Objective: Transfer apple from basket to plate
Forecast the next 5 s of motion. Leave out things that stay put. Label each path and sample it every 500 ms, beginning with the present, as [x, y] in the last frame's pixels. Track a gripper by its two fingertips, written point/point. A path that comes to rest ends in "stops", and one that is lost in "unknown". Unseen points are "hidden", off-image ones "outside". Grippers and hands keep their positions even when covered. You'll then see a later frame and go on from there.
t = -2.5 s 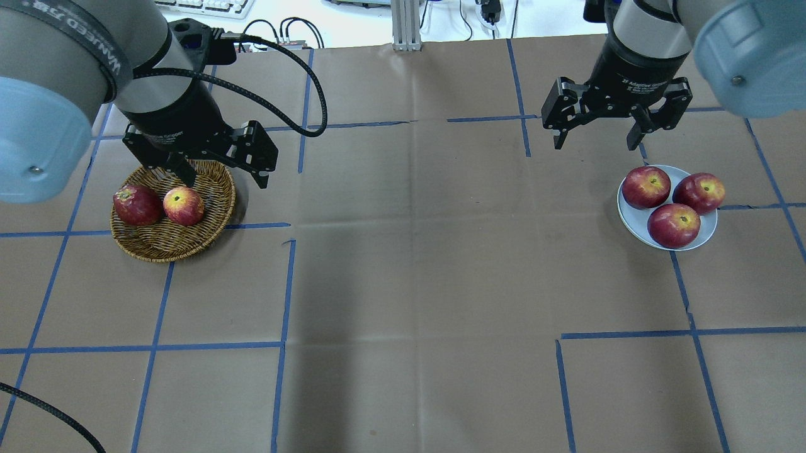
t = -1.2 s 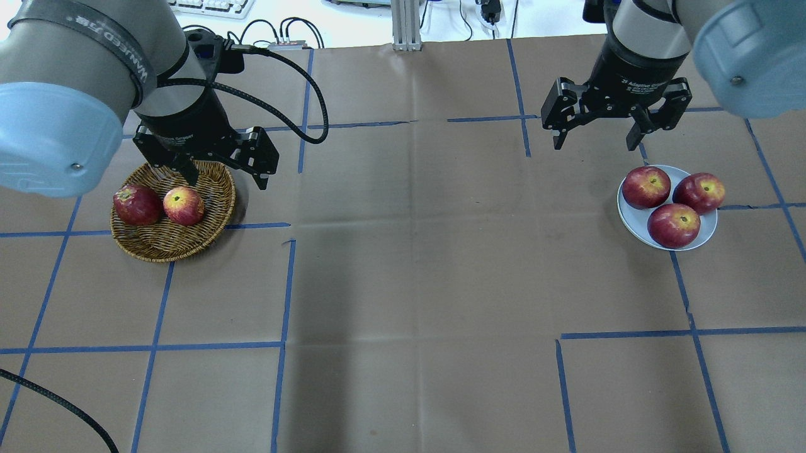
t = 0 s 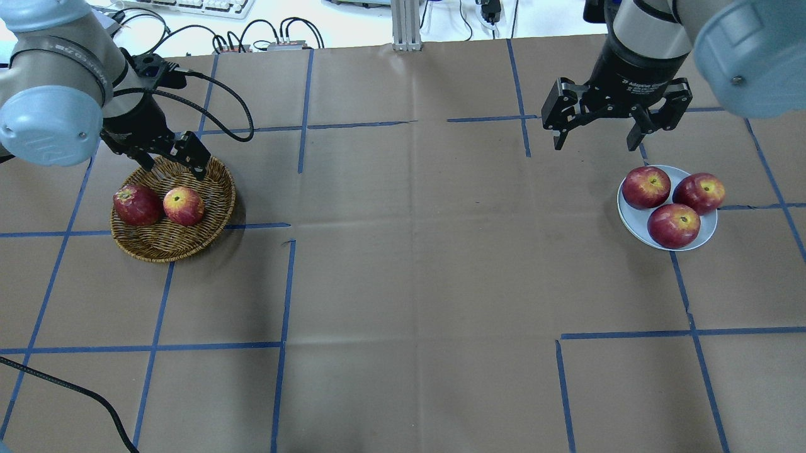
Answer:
red-yellow apple: [184, 205] [184, 205] [184, 205] [184, 206] [184, 207] [184, 205] [203, 191] [303, 193] [379, 209] [422, 218] [423, 220]
robot's left gripper: [152, 164]/[200, 172] [148, 163]/[190, 173] [161, 180]/[200, 189] [169, 192]/[206, 201] [171, 199]/[206, 207] [175, 199]/[198, 204] [185, 183]/[209, 186] [290, 191]/[317, 189] [385, 210]/[410, 204] [407, 217]/[431, 212] [406, 216]/[430, 211]

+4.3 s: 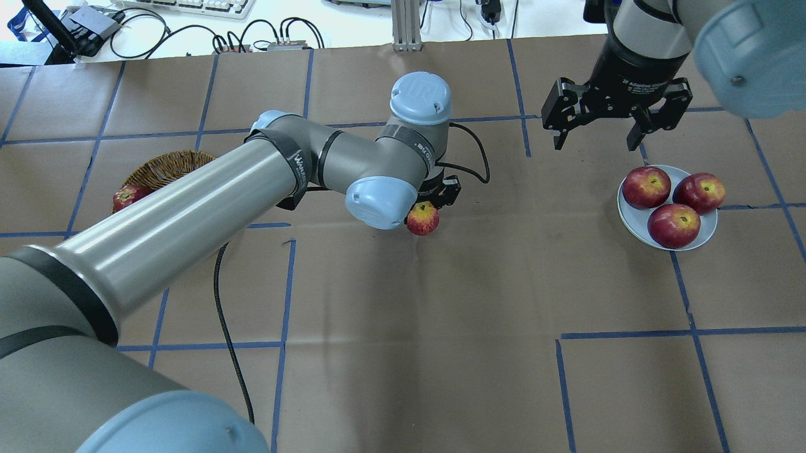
robot's left gripper: [405, 215]/[430, 209] [407, 217]/[430, 212] [406, 215]/[430, 210] [396, 216]/[436, 208] [387, 195]/[433, 185] [322, 177]/[378, 172] [215, 179]/[279, 180] [183, 192]/[252, 194] stops
robot's right gripper: [560, 143]/[627, 145] [560, 143]/[627, 145] [560, 143]/[627, 145] [560, 143]/[627, 145] [559, 143]/[627, 145] [558, 142]/[625, 143] [544, 140]/[610, 143] [458, 148]/[515, 151] [408, 178]/[455, 180] [402, 204]/[446, 204] [405, 213]/[443, 213]

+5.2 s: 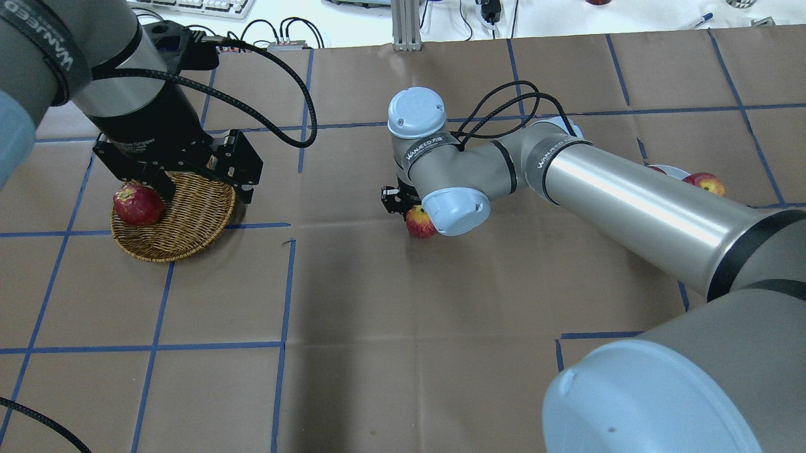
red-yellow apple: [422, 220] [447, 196] [556, 165] [675, 163] [697, 183] stops
robot's right gripper: [409, 215]/[438, 215] [420, 199]/[446, 200] [529, 153]/[558, 154] [666, 157]/[694, 154] [676, 187]/[703, 184] [675, 184]/[701, 182] [670, 179]/[712, 175] [671, 129]/[723, 121] [615, 110]/[676, 102] [554, 138]/[618, 132] [562, 147]/[628, 142]

